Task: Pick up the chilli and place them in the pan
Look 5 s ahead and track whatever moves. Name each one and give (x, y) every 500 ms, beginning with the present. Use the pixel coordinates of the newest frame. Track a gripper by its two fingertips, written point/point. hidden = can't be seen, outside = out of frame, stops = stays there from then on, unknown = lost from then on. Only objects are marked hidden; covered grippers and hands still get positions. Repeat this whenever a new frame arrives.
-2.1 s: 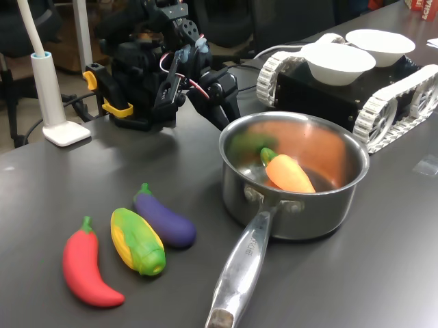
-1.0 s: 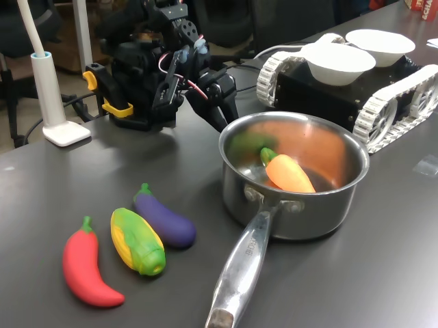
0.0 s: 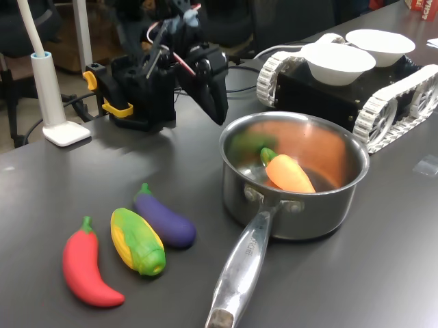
black robot gripper: (220, 124)/(223, 122) (217, 100)/(220, 97) (208, 72)/(212, 70) (184, 50)/(188, 47) (164, 55)/(168, 51) (153, 72)/(156, 68) (115, 109)/(117, 104) (75, 137)/(87, 121) (49, 161)/(96, 143) (37, 204)/(112, 193) (32, 233)/(110, 224)

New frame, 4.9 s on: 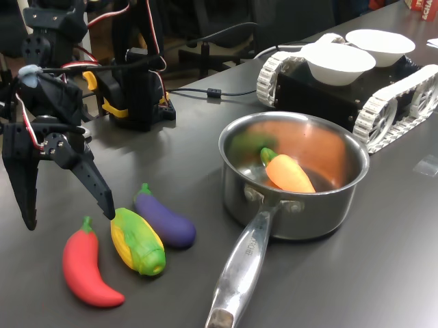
red toy chilli: (86, 267) (86, 267) (86, 267) (84, 272) (86, 264) (113, 230) (152, 160) (198, 90) (265, 59) (292, 83) (285, 127)
green and yellow toy corn: (138, 242) (138, 242) (140, 242) (140, 242) (143, 241) (155, 239) (143, 243) stops
purple toy eggplant: (164, 219) (164, 219) (164, 219) (164, 219) (166, 219) (176, 218) (174, 219) stops
black robot gripper: (31, 230)/(112, 219) (36, 247)/(103, 245) (54, 266)/(118, 266) (66, 270)/(95, 274) (74, 261)/(96, 265) (107, 227)/(125, 234) (145, 159)/(163, 168) (193, 92)/(210, 95) (257, 63)/(274, 51) (281, 87)/(302, 83) (275, 126)/(296, 131)

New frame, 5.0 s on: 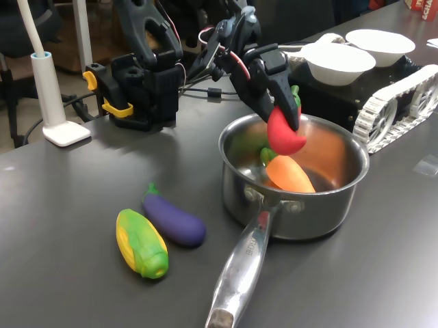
red toy chilli: (285, 127) (281, 142) (292, 157) (302, 172) (309, 180) stops
black robot gripper: (275, 126)/(296, 131) (270, 140)/(298, 138) (276, 112)/(300, 100) (281, 84)/(301, 62) (279, 63)/(293, 40) (265, 52)/(272, 42) (253, 64)/(257, 60) (245, 91)/(248, 88) (239, 120)/(243, 117) (233, 139)/(237, 137) (234, 139)/(238, 137)

